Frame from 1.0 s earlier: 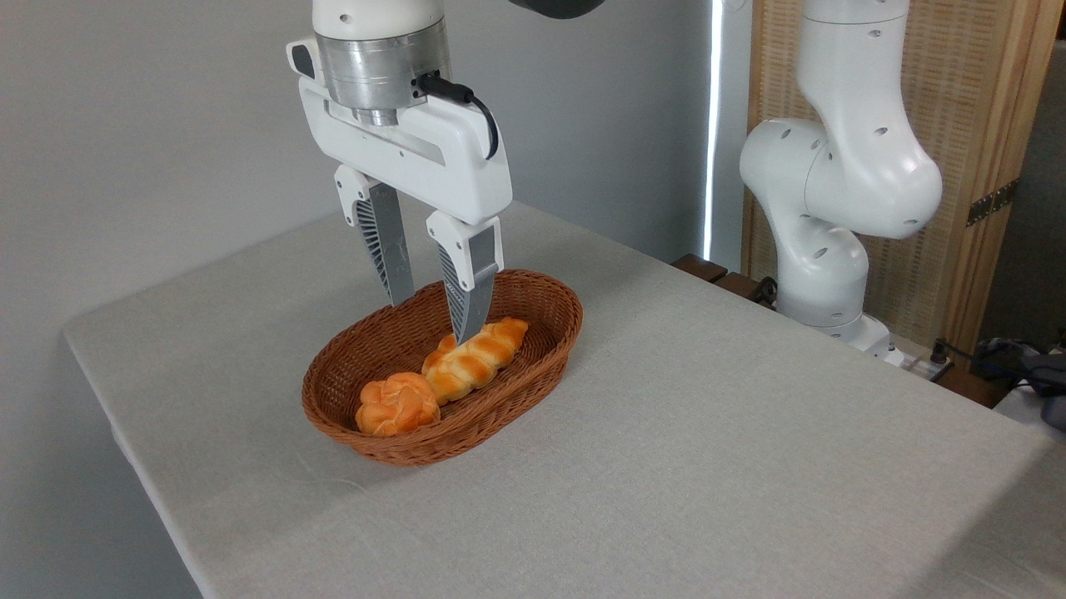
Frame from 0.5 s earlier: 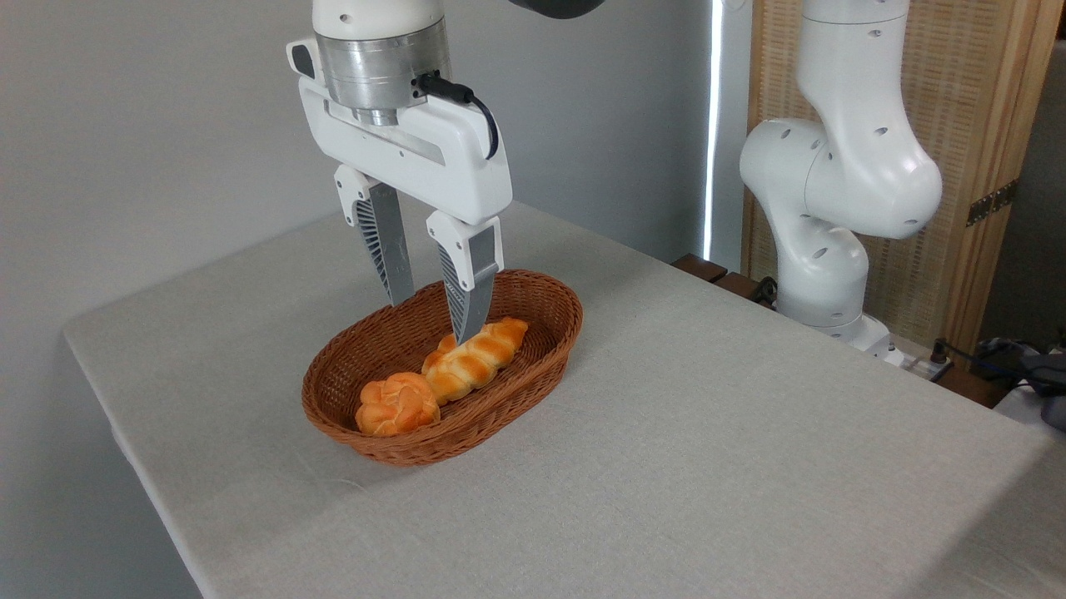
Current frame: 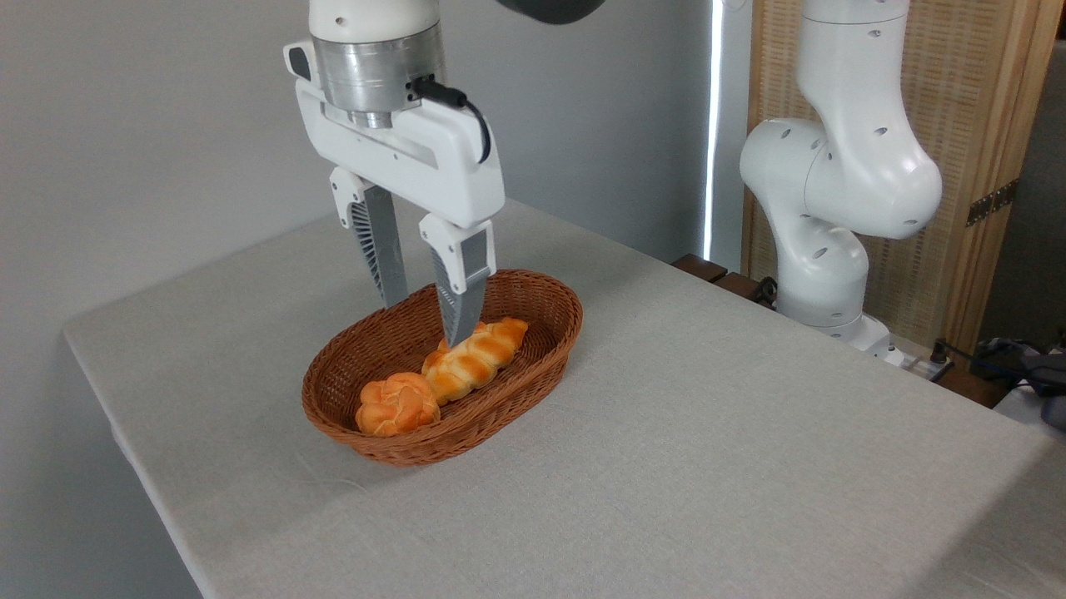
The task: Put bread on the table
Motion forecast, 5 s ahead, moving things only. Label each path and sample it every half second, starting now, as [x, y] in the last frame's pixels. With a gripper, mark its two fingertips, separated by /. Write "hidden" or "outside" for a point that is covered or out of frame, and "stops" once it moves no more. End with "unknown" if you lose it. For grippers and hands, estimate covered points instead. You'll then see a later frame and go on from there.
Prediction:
round knotted bread roll: [398, 408] [398, 408] [398, 408] [395, 408] [392, 409] [388, 409] [387, 409] [385, 408] [395, 385] [400, 406] [401, 458]
robot gripper: [388, 308]/[451, 346] [359, 324]/[407, 363] [372, 358]/[413, 398] [378, 374]/[415, 411] [380, 383]/[414, 418] [381, 393]/[413, 424] [381, 393]/[411, 421] [381, 393]/[409, 418] [391, 364]/[418, 392] [395, 378]/[421, 410] [392, 425]/[418, 460]

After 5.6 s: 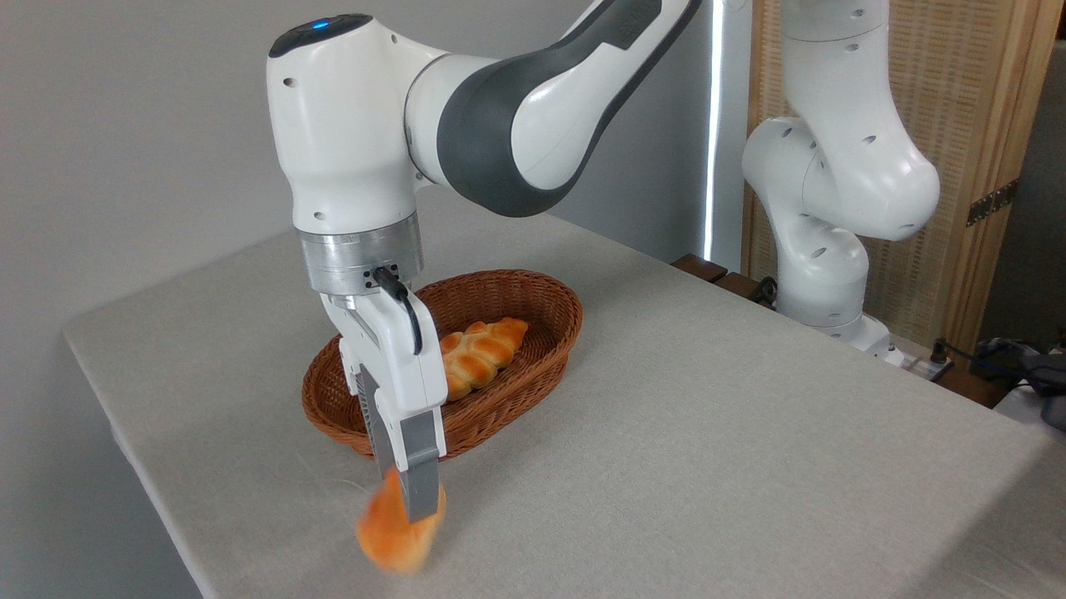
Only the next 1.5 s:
round knotted bread roll: [401, 521] [430, 526] [458, 531] [475, 534]
robot gripper: [388, 483]/[415, 521] [386, 419]/[426, 455] [383, 356]/[437, 389] [381, 318]/[443, 349]

